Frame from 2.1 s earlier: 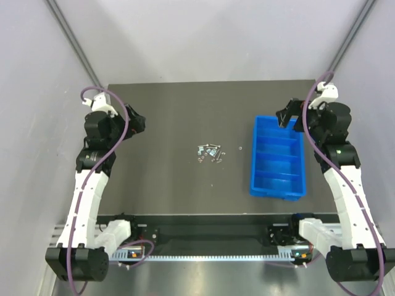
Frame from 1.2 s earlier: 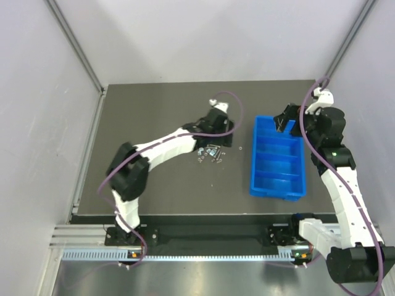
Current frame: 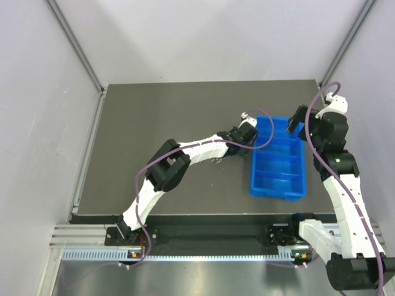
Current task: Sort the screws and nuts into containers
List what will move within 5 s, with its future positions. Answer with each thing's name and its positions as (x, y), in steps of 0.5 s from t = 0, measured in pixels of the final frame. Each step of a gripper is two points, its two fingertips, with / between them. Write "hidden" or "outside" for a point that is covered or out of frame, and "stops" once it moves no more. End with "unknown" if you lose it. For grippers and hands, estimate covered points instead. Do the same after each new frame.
robot's left gripper: (234, 147)/(243, 151) (237, 146)/(242, 149) (239, 147)/(241, 147) (237, 146)/(241, 147) (235, 147)/(240, 148) (235, 147)/(237, 148) (232, 145)/(233, 146) (245, 140)/(251, 142) (227, 136)/(239, 139) (225, 144)/(236, 146) (224, 145)/(233, 146)
robot's right gripper: (290, 120)/(314, 126) (291, 120)/(314, 127) (290, 120)/(314, 128) (290, 120)/(314, 128) (290, 120)/(313, 128) (289, 121)/(313, 128) (293, 122)/(316, 131) (302, 129)/(326, 141) (299, 130)/(322, 141) stops

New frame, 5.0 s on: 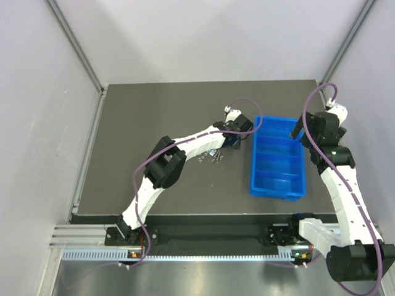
robot's left gripper: (225, 145)/(233, 146) (227, 147)/(233, 147) (228, 146)/(231, 147) (227, 147)/(229, 147) (256, 149)/(258, 149) (231, 141)/(242, 143) (202, 150)/(210, 150) (204, 155)/(211, 155) (204, 157)/(211, 157) (207, 161)/(212, 161) (204, 159)/(210, 158)
robot's right gripper: (298, 131)/(321, 141) (298, 130)/(321, 140) (298, 130)/(321, 141) (298, 131)/(321, 141) (306, 137)/(329, 149) (305, 136)/(329, 148) (295, 137)/(318, 146) stops

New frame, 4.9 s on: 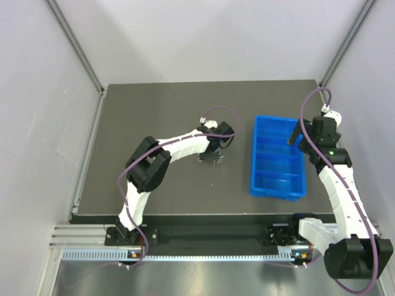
robot's left gripper: (204, 159)/(210, 159) (206, 159)/(210, 158) (208, 159)/(210, 159) (233, 149)/(235, 149) (267, 159)/(269, 160) (262, 154)/(274, 159) (188, 139)/(199, 138) (192, 157)/(199, 156) (195, 159)/(202, 159) stops
robot's right gripper: (294, 139)/(317, 148) (294, 139)/(317, 148) (294, 139)/(317, 148) (305, 140)/(326, 153) (310, 143)/(330, 157) (305, 142)/(326, 156) (297, 139)/(318, 151) stops

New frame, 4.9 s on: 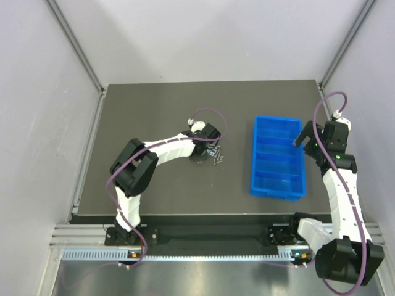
robot's left gripper: (197, 159)/(199, 159) (211, 153)/(213, 153) (266, 153)/(268, 153) (267, 160)/(277, 164) (205, 128)/(216, 128) (196, 154)/(205, 154) (199, 157)/(206, 157) (200, 156)/(205, 156) (201, 156)/(203, 156) (203, 154)/(205, 154) (252, 143)/(254, 143)
robot's right gripper: (297, 140)/(318, 152) (300, 140)/(321, 153) (305, 141)/(326, 155) (307, 142)/(327, 156) (302, 140)/(323, 152) (299, 139)/(320, 151) (301, 139)/(322, 151) (301, 139)/(322, 151) (301, 140)/(322, 152) (301, 140)/(322, 152) (307, 142)/(326, 157)

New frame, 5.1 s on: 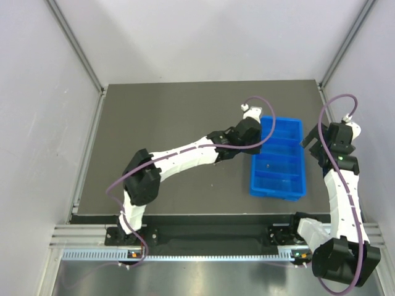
robot's left gripper: (258, 146)/(261, 147) (265, 158)/(271, 160) (224, 140)/(235, 141) (199, 153)/(205, 153) (202, 153)/(208, 153) (203, 151)/(208, 151) (203, 152)/(207, 152) (204, 152)/(206, 152) (202, 153)/(204, 153) (214, 150)/(216, 150) (262, 152)/(263, 152)

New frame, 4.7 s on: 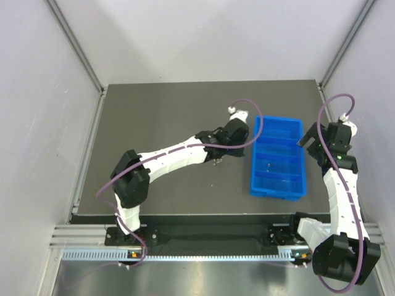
robot's left gripper: (240, 149)/(242, 150) (259, 158)/(261, 158) (220, 154)/(230, 155) (220, 183)/(232, 188) (229, 208)/(241, 211) (233, 218)/(244, 218) (228, 222)/(238, 221) (229, 221)/(235, 221) (231, 220)/(234, 220) (232, 212)/(234, 212) (222, 215)/(230, 215)
robot's right gripper: (303, 141)/(322, 155) (304, 142)/(323, 156) (300, 141)/(319, 154) (296, 140)/(317, 152) (293, 143)/(313, 154) (294, 143)/(314, 154) (294, 144)/(315, 156) (293, 147)/(314, 158) stops

